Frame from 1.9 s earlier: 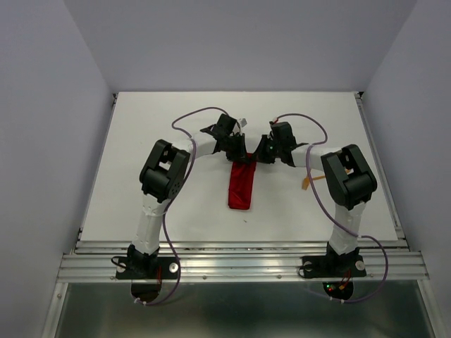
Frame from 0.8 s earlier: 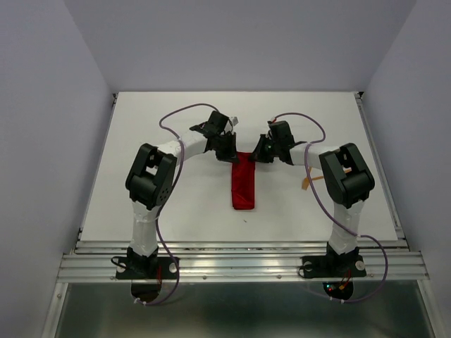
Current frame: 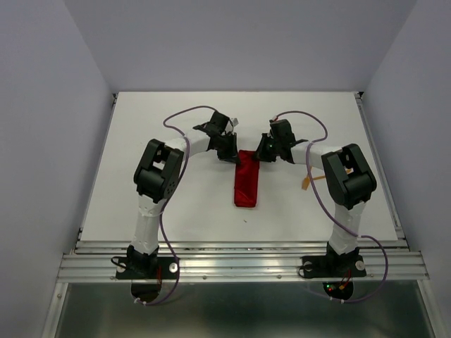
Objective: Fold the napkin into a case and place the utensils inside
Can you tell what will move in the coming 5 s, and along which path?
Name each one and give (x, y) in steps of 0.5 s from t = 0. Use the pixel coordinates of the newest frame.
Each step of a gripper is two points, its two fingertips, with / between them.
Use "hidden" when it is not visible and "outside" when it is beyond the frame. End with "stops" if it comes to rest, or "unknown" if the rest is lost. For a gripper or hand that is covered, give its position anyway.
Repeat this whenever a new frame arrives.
robot's left gripper: (240, 163)/(240, 163) (241, 160)/(241, 160) (238, 151)/(238, 151) (243, 178)/(243, 178) (247, 193)/(247, 193) (242, 194)/(242, 194) (245, 168)/(249, 168) (247, 172)/(260, 174) (255, 172)/(266, 175) (255, 177)/(261, 179) (259, 178)/(259, 178)
robot's right gripper: (251, 158)/(251, 158) (251, 159)/(251, 159) (261, 135)/(261, 135) (261, 184)/(263, 184) (250, 189)/(251, 189) (249, 198)/(250, 198) (269, 170)/(280, 174) (301, 169)/(315, 177) (300, 170)/(315, 179) (298, 174)/(313, 183) (298, 174)/(312, 183)

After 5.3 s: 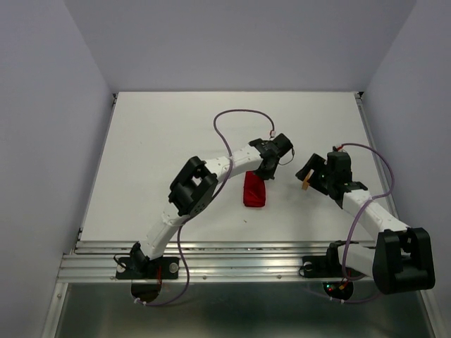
red napkin: (256, 179) (270, 179) (275, 179) (273, 179) (267, 177) (263, 174) (261, 174) (260, 173) stops
robot's left gripper: (264, 179)/(264, 179) (277, 173)/(277, 173) (283, 172)/(283, 172) (274, 173)/(274, 173) (266, 171)/(268, 171) (254, 168)/(260, 168) (243, 161)/(248, 161) (251, 176)/(251, 176) (250, 185)/(250, 185) (249, 180)/(249, 180) (245, 192)/(245, 192)
robot's right gripper: (298, 174)/(312, 183) (304, 169)/(318, 179) (309, 163)/(323, 173) (309, 164)/(324, 174) (305, 168)/(319, 177) (287, 169)/(287, 169) (273, 159)/(273, 159) (272, 156)/(272, 156) (269, 151)/(269, 151) (268, 147)/(268, 147) (263, 174)/(263, 174)

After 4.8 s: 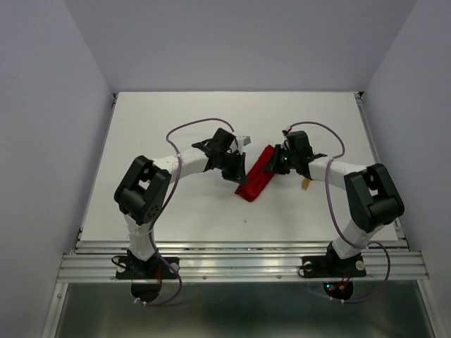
red napkin: (258, 173) (257, 168) (257, 162) stops
orange fork: (309, 173) (309, 173) (309, 173) (305, 170) (300, 166) (291, 159) (275, 151) (266, 152) (265, 152) (250, 148) (216, 151)
robot's left gripper: (247, 184)/(247, 184) (245, 190)/(245, 190) (242, 168)/(245, 168) (229, 154)/(233, 154) (228, 156)/(232, 156) (234, 152)/(244, 151) (248, 149)/(258, 149) (259, 147)/(265, 147) (265, 147)/(266, 147) (255, 142)/(255, 142) (211, 152)/(212, 152)
robot's right gripper: (263, 168)/(263, 168) (261, 170)/(261, 170) (265, 146)/(278, 150) (308, 165)/(318, 170) (312, 171)/(312, 171) (290, 156)/(290, 156) (271, 151)/(271, 151) (265, 152)/(265, 152) (263, 153)/(263, 153) (263, 150)/(266, 152) (282, 147)/(298, 150)

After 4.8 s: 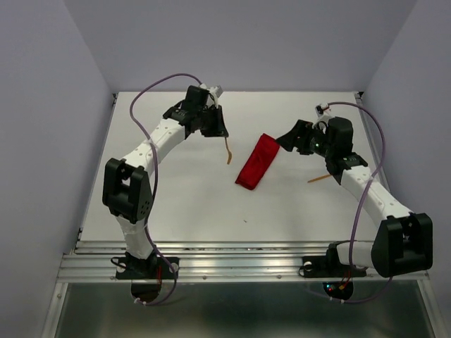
orange fork: (226, 141) (199, 168) (204, 168) (204, 168) (204, 168) (209, 164) (219, 157) (229, 163) (239, 169) (246, 171) (247, 168)
robot's left gripper: (227, 135)/(228, 135) (201, 160)/(202, 160) (199, 159)/(213, 161) (200, 169)/(209, 169) (203, 172)/(205, 172) (202, 172)/(203, 172) (222, 160)/(222, 160) (245, 171)/(245, 171) (242, 179)/(242, 179) (243, 176)/(243, 176) (246, 174)/(246, 174)
robot's right gripper: (276, 140)/(289, 142) (285, 150)/(301, 153) (285, 157)/(302, 161) (285, 158)/(302, 161) (285, 158)/(301, 162) (285, 160)/(301, 164) (284, 160)/(301, 164) (286, 160)/(302, 165) (286, 159)/(303, 165) (286, 163)/(303, 169) (284, 145)/(287, 146)

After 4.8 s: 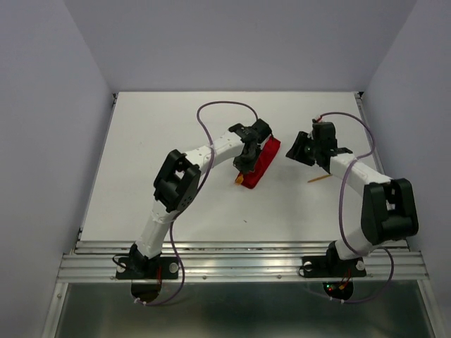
red napkin: (258, 161) (258, 162) (257, 162) (256, 163) (255, 164) (253, 165) (254, 165) (252, 166) (250, 167) stops
orange fork: (247, 168) (247, 169) (247, 170) (245, 170) (243, 171) (240, 173) (242, 171) (243, 170) (241, 172) (240, 173) (242, 168)
robot's left gripper: (245, 174)/(245, 174) (247, 173)/(247, 173) (244, 176)/(244, 176) (242, 177)/(242, 177) (239, 177)/(239, 177) (237, 178)/(237, 178) (238, 177)/(238, 177) (240, 175)/(240, 175) (238, 178)/(238, 178) (237, 179)/(237, 179) (239, 172)/(239, 172)
robot's right gripper: (286, 155)/(295, 158) (281, 138)/(285, 139) (278, 130)/(281, 132) (269, 131)/(272, 133) (267, 131)/(270, 133) (267, 131)/(270, 133) (263, 133)/(266, 135) (258, 137)/(261, 138) stops

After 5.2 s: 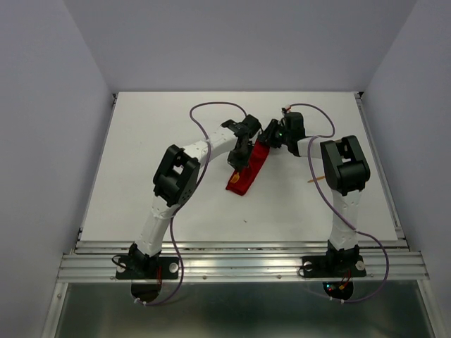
orange knife: (330, 175) (330, 175) (330, 175) (330, 175) (330, 175) (330, 175) (330, 174) (330, 170) (327, 167) (321, 169) (315, 170)
robot's left gripper: (240, 172)/(240, 172) (241, 170)/(241, 170) (240, 169)/(240, 169) (239, 167)/(241, 168) (235, 163)/(241, 164) (224, 163)/(238, 168) (216, 157)/(231, 160) stops
robot's right gripper: (257, 140)/(260, 141) (255, 141)/(258, 142) (255, 141)/(258, 142) (257, 139)/(268, 144) (303, 135)/(317, 143) (320, 171)/(336, 181) (318, 178)/(332, 187) (313, 161)/(326, 168) (307, 149)/(322, 155) (316, 152)/(329, 156) (314, 162)/(315, 162)

